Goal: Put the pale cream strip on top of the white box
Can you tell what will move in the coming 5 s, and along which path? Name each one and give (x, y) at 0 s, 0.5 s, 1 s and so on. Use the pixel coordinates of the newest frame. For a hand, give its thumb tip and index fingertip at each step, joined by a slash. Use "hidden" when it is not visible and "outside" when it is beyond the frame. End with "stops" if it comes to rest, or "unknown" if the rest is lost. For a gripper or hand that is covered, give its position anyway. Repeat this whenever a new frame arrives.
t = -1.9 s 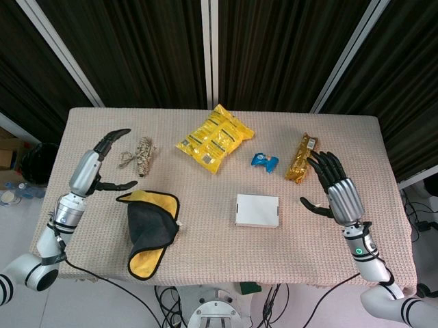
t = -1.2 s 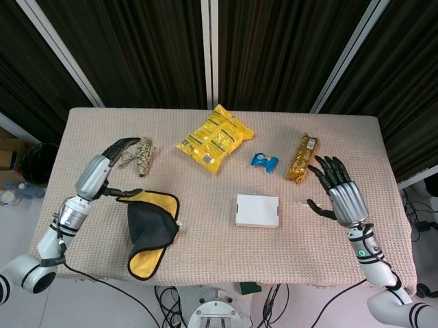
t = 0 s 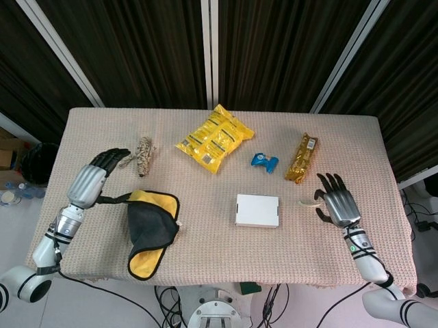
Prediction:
pale cream strip: (309, 204) (309, 204) (310, 204) (309, 205) (295, 206) (272, 207) (262, 208) stops
left robot hand: (132, 194)/(130, 152) (133, 194)/(131, 154) (133, 194)/(131, 154) (131, 194)/(128, 154) (116, 196)/(114, 154) (103, 198)/(100, 154) (99, 199)/(95, 154) stops
right robot hand: (317, 209)/(315, 199) (313, 208)/(312, 202) (311, 208)/(312, 204) (309, 207)/(310, 204) (295, 206)/(296, 204) (273, 208)/(273, 205) (263, 208)/(263, 206) (265, 212)/(264, 207) (268, 218)/(261, 203) (260, 220)/(254, 210) (257, 219)/(253, 213)

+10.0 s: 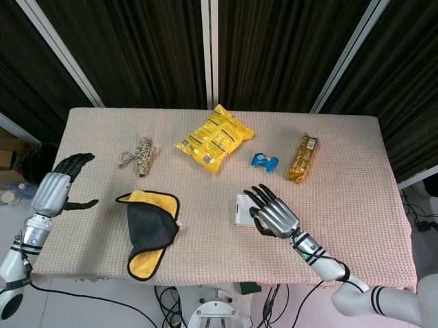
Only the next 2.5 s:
left robot hand: (97, 201)/(94, 156) (97, 200)/(93, 156) (98, 201)/(94, 157) (97, 201)/(94, 157) (92, 203)/(90, 160) (66, 231)/(50, 188)
right robot hand: (255, 219)/(253, 217) (255, 219)/(252, 217) (258, 216)/(256, 214) (259, 215)/(256, 213) (283, 207)/(277, 186) (347, 213)/(363, 176)

